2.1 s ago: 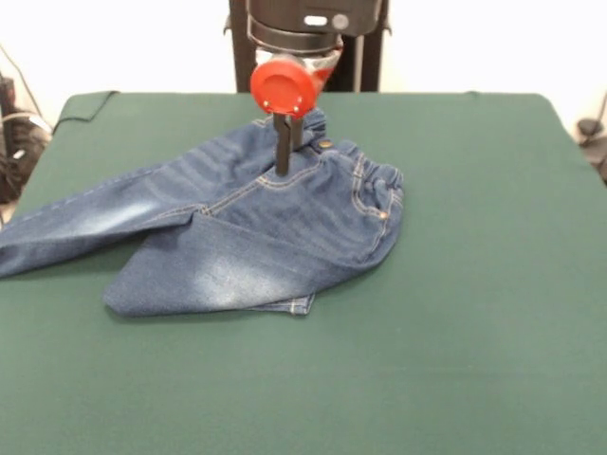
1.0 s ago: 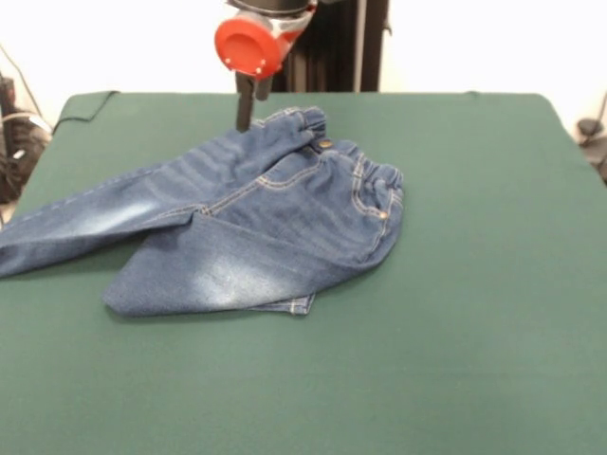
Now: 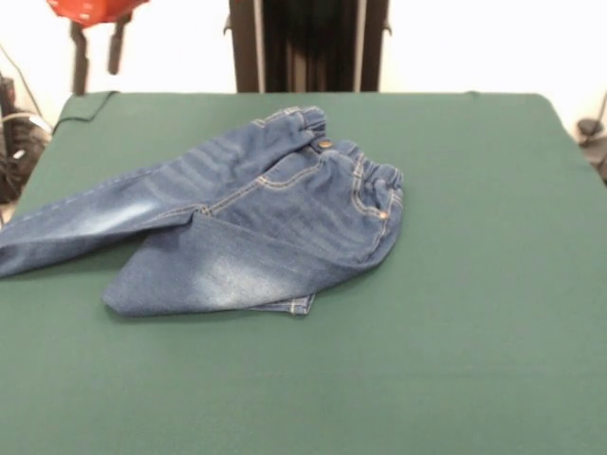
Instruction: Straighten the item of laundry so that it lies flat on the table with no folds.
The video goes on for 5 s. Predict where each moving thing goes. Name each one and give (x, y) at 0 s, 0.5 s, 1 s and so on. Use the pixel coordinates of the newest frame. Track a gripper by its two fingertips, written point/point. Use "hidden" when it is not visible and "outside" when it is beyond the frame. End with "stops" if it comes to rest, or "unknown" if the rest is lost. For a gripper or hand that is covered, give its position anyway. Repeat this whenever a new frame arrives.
robot gripper: (79, 94)/(113, 73) (12, 126)/(45, 112) (87, 184)/(111, 168) (152, 215)/(171, 198) (180, 233)/(200, 215) (195, 236)/(213, 219) (226, 233)/(240, 212) (271, 226)/(278, 200) (308, 237)/(306, 209) (305, 242)/(298, 212) (272, 219)/(268, 190)

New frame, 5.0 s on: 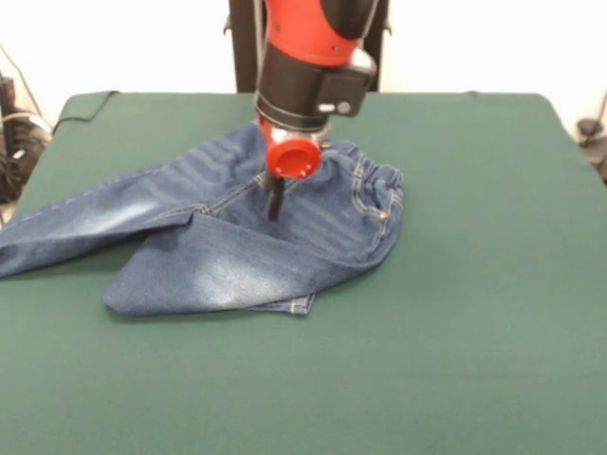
robot gripper: (272, 219)/(268, 190) (214, 192)/(214, 165) (176, 198)/(184, 174) (142, 209)/(156, 189) (120, 228)/(141, 210) (141, 243)/(163, 227) (186, 238)/(205, 218) (242, 223)/(254, 196) (272, 227)/(278, 199) (288, 245)/(289, 216) (276, 258)/(274, 231)

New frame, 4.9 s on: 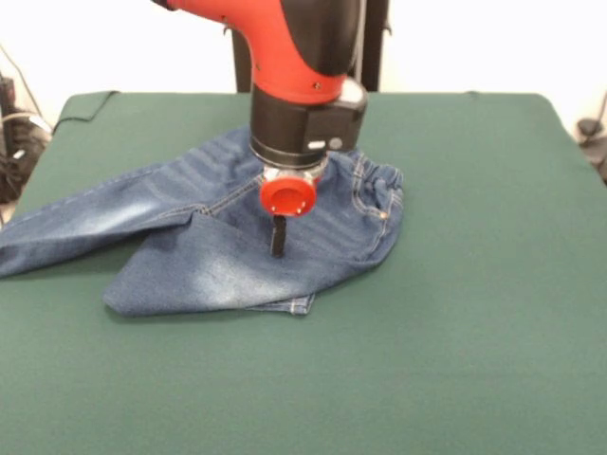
blue jeans: (228, 220) (227, 220) (226, 220) (226, 220) (224, 219) (217, 218) (213, 218) (212, 220) (213, 227) (222, 251) (236, 284)
robot gripper: (277, 256)/(276, 228) (270, 268)/(267, 240) (260, 275)/(255, 247) (240, 263)/(241, 230) (216, 260)/(217, 230) (177, 262)/(182, 234) (144, 273)/(155, 248) (148, 298)/(158, 273) (167, 329)/(171, 306) (240, 343)/(229, 332) (344, 342)/(324, 346)

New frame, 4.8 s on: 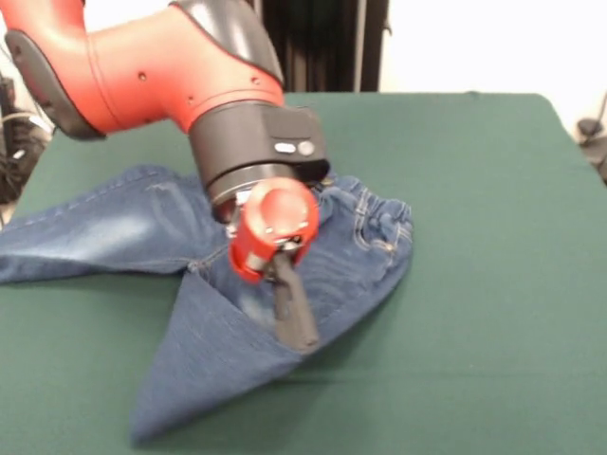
blue jeans: (230, 273) (247, 301) (260, 319) stops
robot gripper: (309, 347)/(289, 343) (395, 334)/(376, 350) (454, 321)/(435, 350) (484, 325)/(461, 355) (549, 269)/(517, 320) (598, 189)/(567, 250) (509, 207)/(480, 226) (348, 223)/(333, 201) (221, 187)/(225, 165) (214, 192)/(218, 169) (246, 204)/(249, 178)

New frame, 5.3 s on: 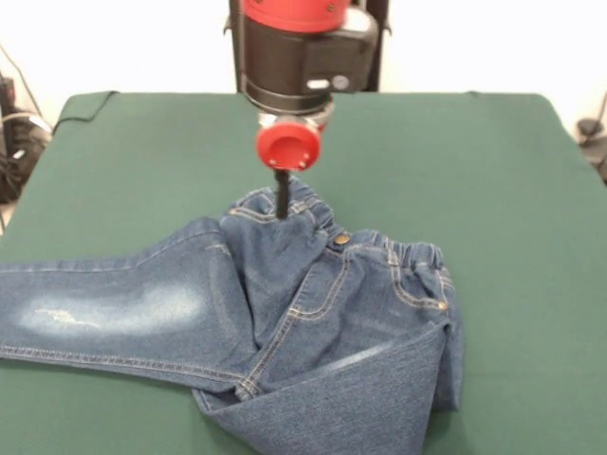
robot gripper: (282, 218)/(284, 190) (318, 241)/(320, 210) (323, 251)/(325, 222) (326, 255)/(328, 229) (323, 242)/(326, 229) (318, 239)/(320, 226) (317, 232)/(320, 220) (321, 212)/(325, 200) (303, 202)/(312, 191) (295, 211)/(311, 180) (291, 209)/(307, 177)

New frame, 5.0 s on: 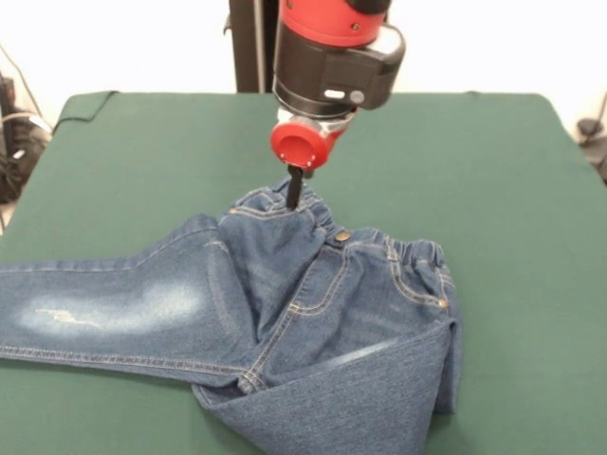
blue jeans: (264, 319) (264, 319) (264, 319) (264, 319) (264, 319) (266, 317) (271, 312) (275, 309) (278, 307) (286, 300) (296, 292)
robot gripper: (291, 209)/(307, 177) (289, 223)/(302, 194) (287, 233)/(294, 221) (288, 233)/(294, 222) (290, 230)/(295, 218) (298, 219)/(303, 208) (322, 205)/(328, 195) (334, 203)/(340, 192) (349, 202)/(355, 191) (384, 199)/(391, 189) (406, 183)/(413, 174)

